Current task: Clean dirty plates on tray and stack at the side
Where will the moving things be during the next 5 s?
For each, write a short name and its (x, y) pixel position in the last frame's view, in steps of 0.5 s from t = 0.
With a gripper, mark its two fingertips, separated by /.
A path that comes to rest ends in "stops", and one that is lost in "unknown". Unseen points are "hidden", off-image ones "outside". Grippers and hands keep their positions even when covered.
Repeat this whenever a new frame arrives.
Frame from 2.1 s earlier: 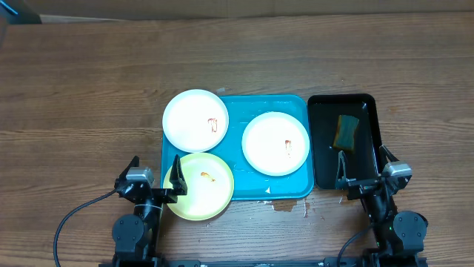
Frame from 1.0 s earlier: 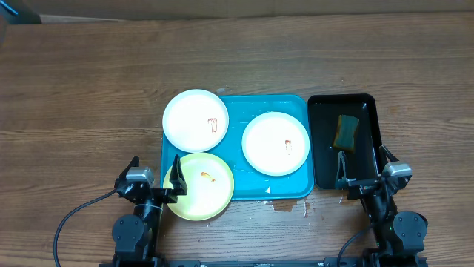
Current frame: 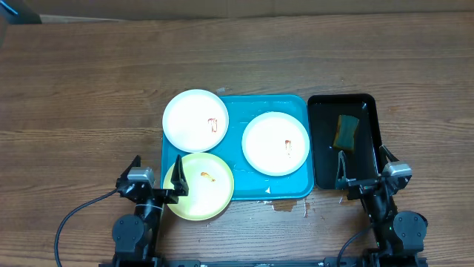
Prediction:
robot's left gripper: (142, 156)/(179, 156) (154, 153)/(191, 160) (148, 138)/(189, 148) (189, 145)/(220, 137) (227, 142)/(246, 141) (234, 143)/(247, 142) (238, 141)/(250, 140) (232, 139)/(251, 138) stops
robot's right gripper: (341, 153)/(380, 148) (342, 152)/(377, 149) (350, 144)/(386, 142) (334, 127)/(370, 136) (324, 128)/(359, 139) (327, 123)/(362, 133) (330, 125)/(359, 133) (326, 138)/(355, 146) (331, 143)/(359, 151) (335, 146)/(354, 152) (329, 145)/(360, 154)

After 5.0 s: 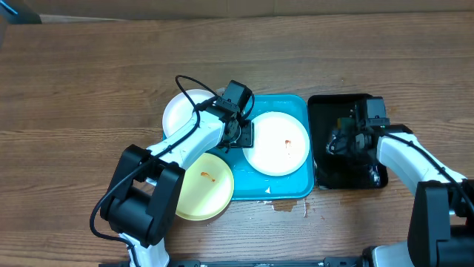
green and yellow sponge: (345, 135) (347, 136) (346, 136) (346, 136) (346, 140) (341, 150) (341, 160) stops
robot's left gripper: (230, 141)/(250, 140) (228, 141)/(252, 140) (228, 141)/(252, 139) (229, 138)/(254, 137) (238, 138)/(245, 137) (234, 136)/(250, 135) (238, 138)/(246, 138) (241, 143)/(243, 142) (240, 144)/(241, 144) (232, 144)/(237, 143) (235, 143)/(235, 143)
robot's right gripper: (329, 145)/(360, 154) (329, 129)/(361, 138) (344, 140)/(348, 141) (329, 120)/(361, 128) (346, 126)/(346, 126) (332, 138)/(347, 140) (332, 146)/(348, 149) (333, 147)/(354, 151) (332, 154)/(351, 158) (334, 153)/(346, 156) (340, 158)/(341, 158)

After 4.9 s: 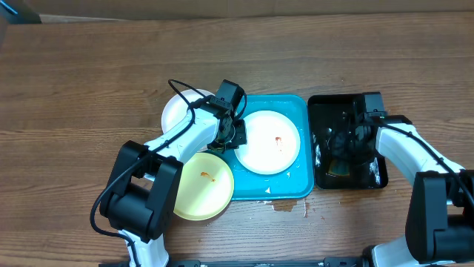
green and yellow sponge: (340, 160) (347, 147) (347, 146) (341, 140) (333, 139) (311, 130) (299, 132) (295, 138) (292, 141) (287, 144) (279, 147)
robot's right gripper: (338, 154)/(340, 155) (347, 137)/(347, 137) (346, 136)/(347, 137) (334, 128)/(335, 128) (344, 127)/(344, 127) (316, 109)/(316, 109) (299, 121)/(299, 121) (292, 134)/(293, 134) (288, 137)/(288, 137) (280, 138)/(280, 138) (274, 140)/(274, 140)

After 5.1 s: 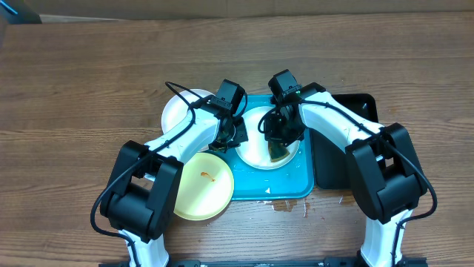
white plate: (267, 138) (267, 138) (267, 138) (267, 138) (267, 138) (267, 138) (267, 138) (266, 127) (265, 115) (274, 108) (306, 112)
green and yellow sponge: (278, 148) (287, 133) (332, 128) (341, 140) stops
robot's left gripper: (235, 142)/(235, 142) (235, 142)/(235, 142) (235, 142)/(235, 142) (234, 142)/(235, 142) (230, 141)/(236, 140) (232, 142)/(236, 141) (232, 142)/(238, 140) (238, 144)/(239, 144) (227, 129)/(228, 129) (234, 93)/(234, 93) (277, 94)/(277, 94)
robot's right gripper: (272, 141)/(272, 141) (275, 126)/(275, 126) (330, 122)/(330, 122) (337, 133)/(346, 136) (336, 106)/(368, 118) (370, 102)/(404, 116) (381, 95)/(416, 109) stops

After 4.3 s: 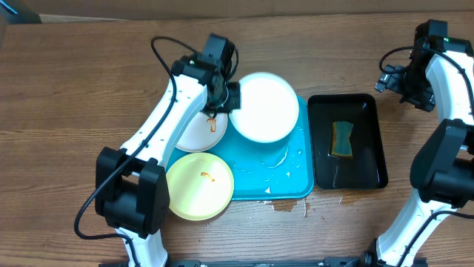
white plate: (264, 107) (296, 111) (328, 115) (342, 113) (347, 118) (345, 116) (286, 105) (227, 95) (151, 95) (102, 105) (110, 116)
robot's left gripper: (230, 106)/(231, 106) (260, 92)/(260, 92) (297, 99)/(297, 99) (311, 102)/(311, 102) (323, 108)/(324, 108) (324, 107)/(324, 107) (305, 105)/(305, 105) (212, 94)/(212, 94) (100, 109)/(100, 109) (74, 123)/(74, 123) (80, 141)/(98, 122)

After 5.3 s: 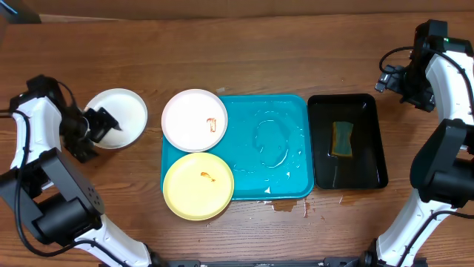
yellow plate: (199, 186) (199, 186) (199, 186) (199, 186) (201, 189) (217, 193) (240, 167) (267, 150) stops
robot's left gripper: (102, 154)/(122, 130) (133, 165)/(157, 145) (160, 193)/(182, 183) (166, 212)/(180, 203) (168, 216)/(177, 210) (183, 213)/(183, 213) (210, 165)/(210, 165) (230, 156)/(237, 154) (214, 134)/(243, 131) (218, 147)/(244, 148) (231, 151)/(250, 154)

